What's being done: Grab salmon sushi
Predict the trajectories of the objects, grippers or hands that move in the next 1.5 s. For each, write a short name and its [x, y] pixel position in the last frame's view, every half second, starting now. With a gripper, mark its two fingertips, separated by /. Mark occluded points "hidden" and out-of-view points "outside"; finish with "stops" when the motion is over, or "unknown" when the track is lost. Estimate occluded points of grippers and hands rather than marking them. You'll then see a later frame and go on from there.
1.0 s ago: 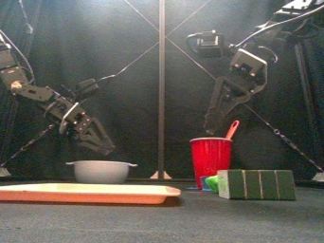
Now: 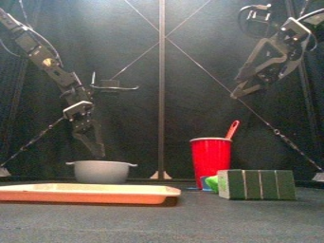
gray bowl with handles: [101, 171] [101, 171] [94, 171] [95, 171]
left gripper: [100, 159]/[104, 155] [93, 168]/[101, 165] [85, 174]/[99, 171] [92, 174]/[104, 170]
right gripper: [236, 81]/[232, 97] [247, 77]/[240, 97] [248, 79]/[241, 99] [248, 79]/[242, 99]

